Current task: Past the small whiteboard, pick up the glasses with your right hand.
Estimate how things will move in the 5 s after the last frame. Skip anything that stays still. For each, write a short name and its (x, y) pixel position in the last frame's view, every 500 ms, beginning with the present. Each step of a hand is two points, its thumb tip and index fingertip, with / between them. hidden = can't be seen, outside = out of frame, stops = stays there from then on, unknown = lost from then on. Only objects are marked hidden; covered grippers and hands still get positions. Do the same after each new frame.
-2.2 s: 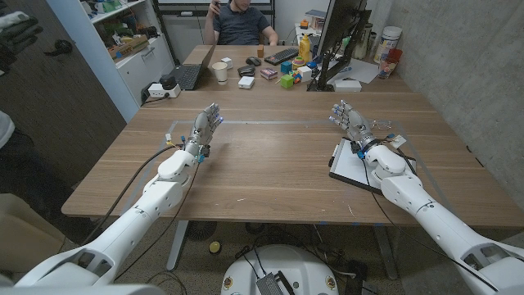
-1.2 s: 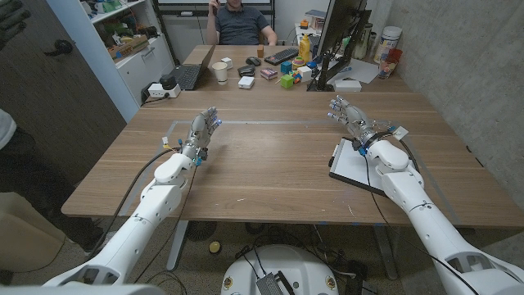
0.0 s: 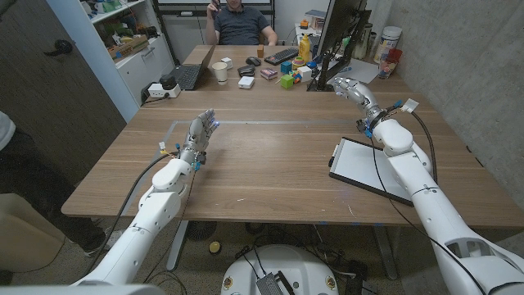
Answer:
left robot hand: (208, 122)/(213, 110) (209, 124)/(214, 111) (211, 123)/(216, 111) (214, 123)/(218, 111) (216, 123)/(220, 111) (219, 122)/(224, 110) (221, 122)/(226, 109) stops
right robot hand: (337, 93)/(330, 81) (341, 87)/(337, 74) (346, 83)/(344, 69) (350, 80)/(351, 64) (354, 79)/(358, 63) (361, 80)/(369, 67) (364, 84)/(372, 71) (367, 89)/(374, 75) (367, 94)/(375, 80) (370, 100)/(378, 86) (372, 106)/(379, 96)
gloved human hand: outside outside outside (25, 16)/(39, 2) (25, 18)/(42, 2) (25, 18)/(46, 0) (29, 19)/(54, 0) (35, 22)/(63, 2) (47, 31)/(78, 15) (57, 51)/(90, 29) (58, 59)/(92, 37)

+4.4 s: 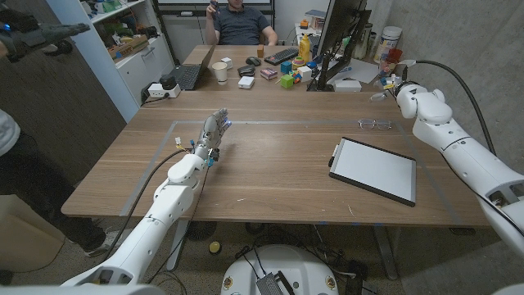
left robot hand: (221, 121)/(226, 109) (222, 120)/(227, 108) (222, 119)/(227, 106) (223, 118)/(228, 105) (224, 117)/(228, 104) (224, 116)/(229, 103) (224, 114)/(229, 101) stops
right robot hand: (370, 99)/(377, 84) (372, 105)/(379, 94) (374, 111)/(380, 104) (372, 116)/(380, 113) (370, 120)/(380, 118) (371, 123)/(381, 121) stops
gloved human hand: (57, 49)/(90, 27) (58, 57)/(92, 35) (59, 66)/(93, 43) (61, 71)/(97, 50) (66, 76)/(102, 58) (70, 81)/(105, 67) (73, 83)/(106, 74) (75, 84)/(102, 79) (76, 84)/(97, 81) (78, 83)/(91, 82) (79, 83)/(85, 84)

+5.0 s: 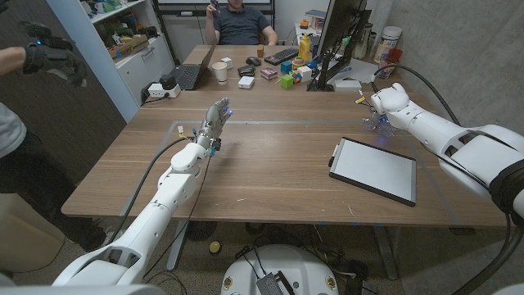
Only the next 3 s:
thin-framed glasses: (377, 125) (377, 122) (377, 119) (377, 113) (377, 104) (377, 96) (377, 91)
right robot hand: (374, 125)/(381, 122) (375, 123)/(381, 119) (376, 120)/(381, 117) (377, 114)/(382, 111) (377, 106)/(382, 103) (377, 99)/(382, 95) (377, 93)/(382, 89)
gloved human hand: (79, 83)/(85, 84) (78, 76)/(83, 77) (76, 70)/(81, 70) (70, 60)/(75, 60) (62, 49)/(67, 49) (56, 38)/(62, 39) (51, 29)/(56, 29)

